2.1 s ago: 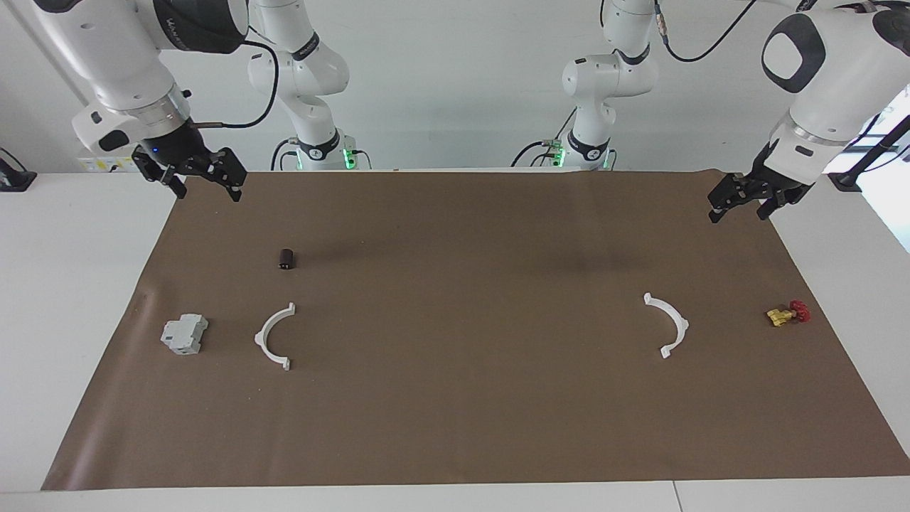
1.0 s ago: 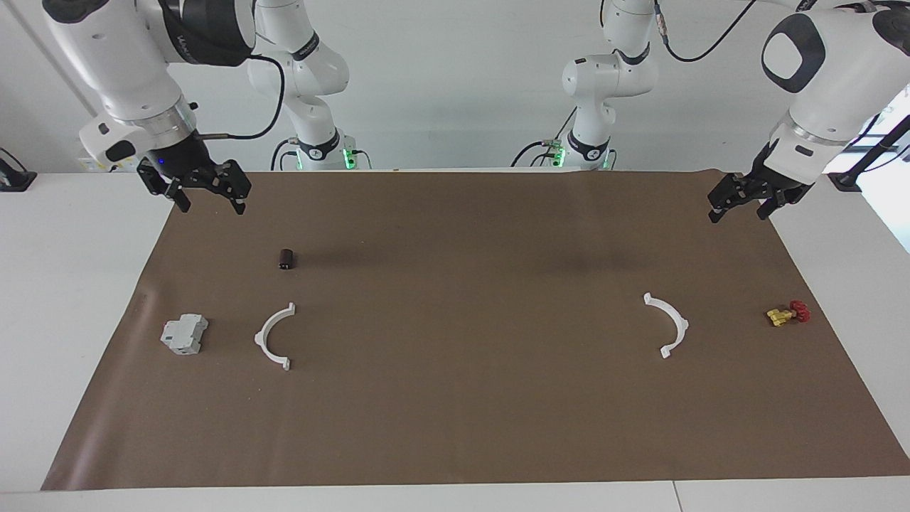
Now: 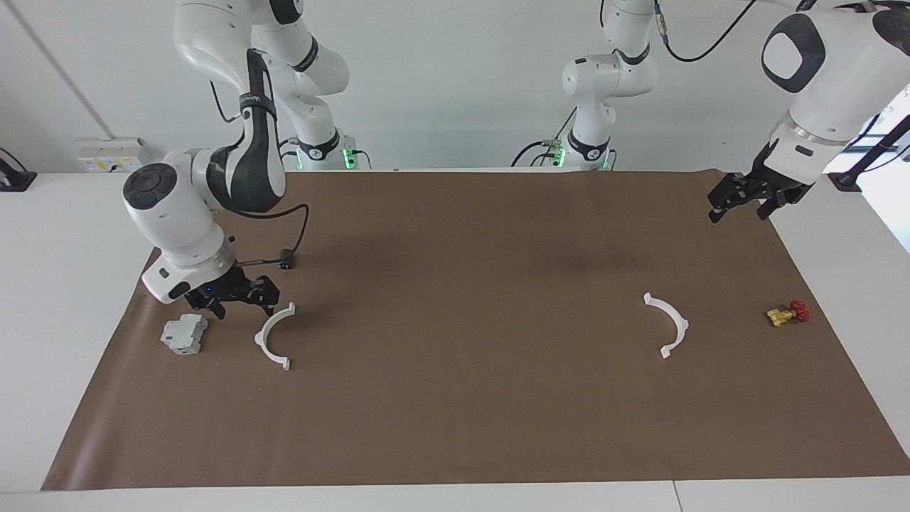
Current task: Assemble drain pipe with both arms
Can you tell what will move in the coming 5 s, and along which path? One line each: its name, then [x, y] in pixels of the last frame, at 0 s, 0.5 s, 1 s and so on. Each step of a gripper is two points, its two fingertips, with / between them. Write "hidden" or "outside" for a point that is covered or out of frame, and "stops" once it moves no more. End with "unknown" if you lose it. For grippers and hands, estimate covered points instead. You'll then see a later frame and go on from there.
white half-ring pipe clamp: [274, 336] [274, 336] [274, 336] [274, 336] [279, 334] [380, 318] [463, 319] [481, 325] stops
white half-ring pipe clamp: [668, 324] [668, 324] [668, 324] [668, 324] [668, 324] [668, 324] [668, 324] [670, 322] [674, 314] [621, 316] [561, 320]
robot's left gripper: [716, 218]/[761, 215] [717, 218]/[762, 214] [718, 217]/[764, 213] [710, 243]/[754, 239] [685, 296]/[725, 293] [675, 313]/[714, 312] [671, 323]/[697, 323] [680, 324]/[689, 324] [686, 311]/[695, 311] [630, 315]/[639, 314] [558, 316]/[566, 314]
robot's right gripper: [233, 324]/[271, 319] [241, 336]/[273, 332] [246, 342]/[274, 337] [252, 342]/[273, 339] [262, 342]/[270, 340] [347, 325]/[357, 324] [468, 317]/[477, 317] [460, 328]/[469, 328] [464, 330]/[472, 329] [459, 332]/[485, 328] [380, 334]/[425, 331]

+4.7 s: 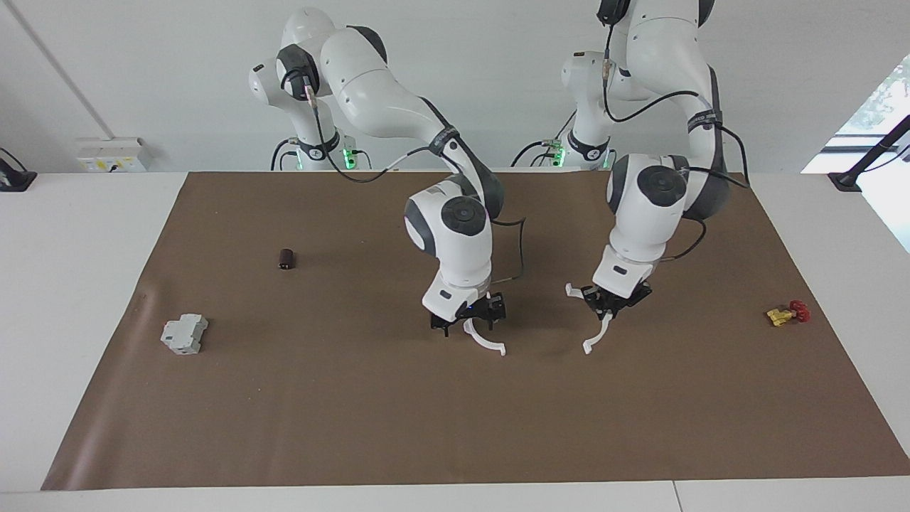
white half-ring pipe clamp: [590, 319] [542, 321] [514, 323] [509, 322] stops
robot's left gripper: [603, 316]/[612, 315] [536, 315]/[544, 313] [527, 324]/[535, 322] [518, 319]/[526, 317] [517, 318]/[525, 317] [516, 320]/[525, 318] [507, 322]/[530, 317] [517, 324]/[555, 315] [594, 313]/[634, 305] [660, 286]/[703, 282] [718, 250]/[764, 248]
robot's right gripper: [448, 334]/[486, 328] [316, 326]/[364, 327] [213, 235]/[265, 238] [209, 211]/[258, 214] [200, 200]/[248, 204] [188, 199]/[235, 205] [188, 199]/[236, 204] [185, 199]/[235, 202] [182, 197]/[232, 201] [167, 195]/[218, 197] [168, 195]/[219, 196]

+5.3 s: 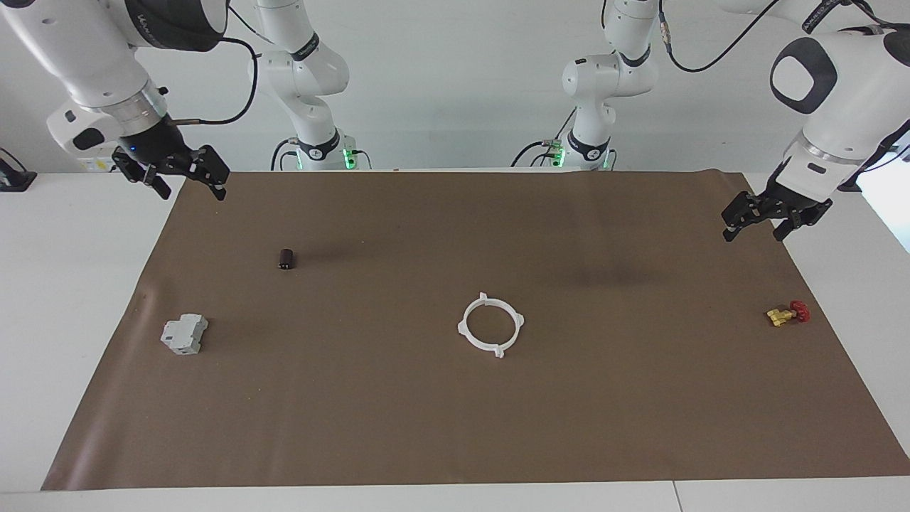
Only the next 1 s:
robot's left gripper: [730, 237]/[777, 236] [724, 229]/[771, 229] [711, 223]/[756, 221]

